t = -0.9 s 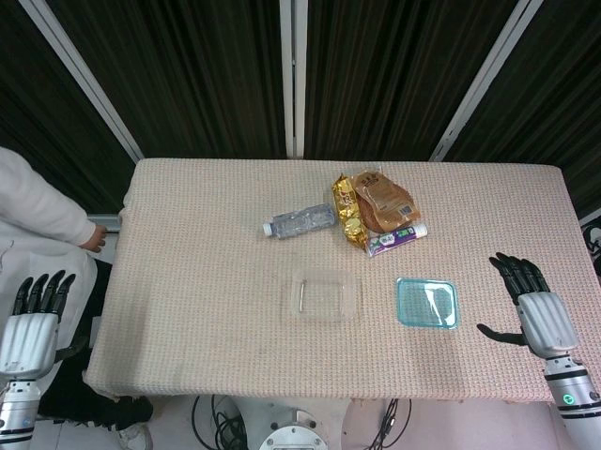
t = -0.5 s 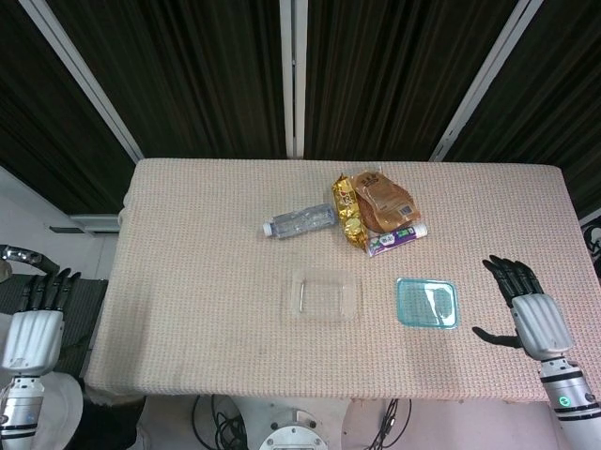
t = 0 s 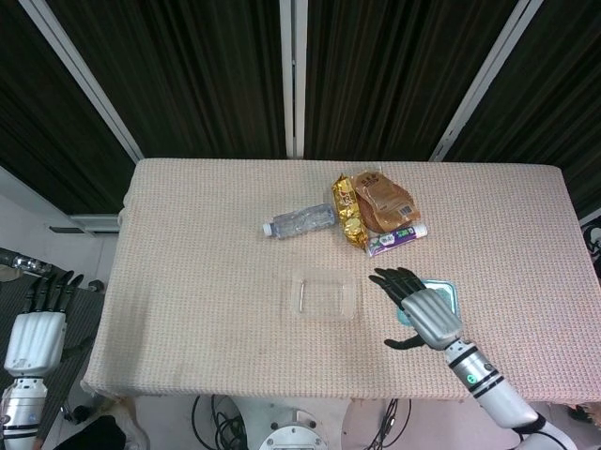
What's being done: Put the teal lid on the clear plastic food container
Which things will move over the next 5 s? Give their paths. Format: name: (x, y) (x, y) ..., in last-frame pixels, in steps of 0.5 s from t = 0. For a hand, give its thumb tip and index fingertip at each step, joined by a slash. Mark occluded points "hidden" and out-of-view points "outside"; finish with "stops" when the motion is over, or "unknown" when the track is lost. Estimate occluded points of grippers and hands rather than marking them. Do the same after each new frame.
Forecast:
clear plastic food container: (325, 296) (326, 296) (329, 293) (351, 291) (366, 290) stops
teal lid: (427, 303) (427, 303) (427, 303) (427, 303) (427, 303) (427, 303) (427, 303) (428, 302) (444, 298) (403, 296) (373, 291)
right robot hand: (384, 341)/(369, 277) (329, 332)/(311, 271) (325, 321)/(304, 263) (345, 315)/(322, 259) (374, 313)/(352, 257) (412, 324)/(400, 264) (420, 330)/(409, 272) (420, 328)/(411, 272) (437, 325)/(425, 272) (401, 324)/(383, 269) (372, 319)/(352, 266)

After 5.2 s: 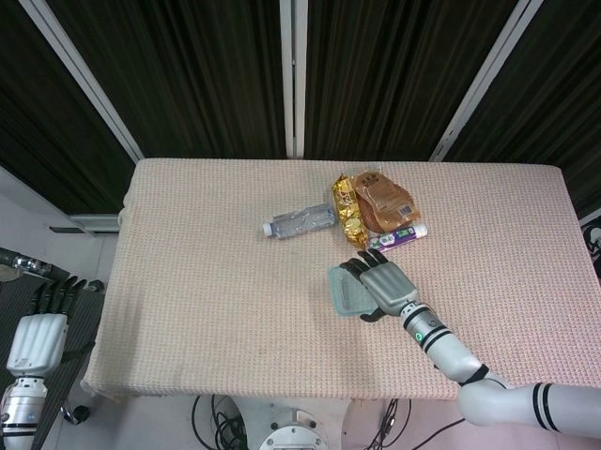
right robot hand: (361, 316)/(340, 265) (364, 315)/(347, 263) (363, 314)/(346, 263) (364, 319)/(344, 262) (365, 329)/(340, 271) (368, 351)/(338, 294) (369, 353)/(340, 296) (365, 339)/(338, 281) (358, 319)/(333, 262) (357, 320)/(332, 264) (381, 311)/(367, 249)

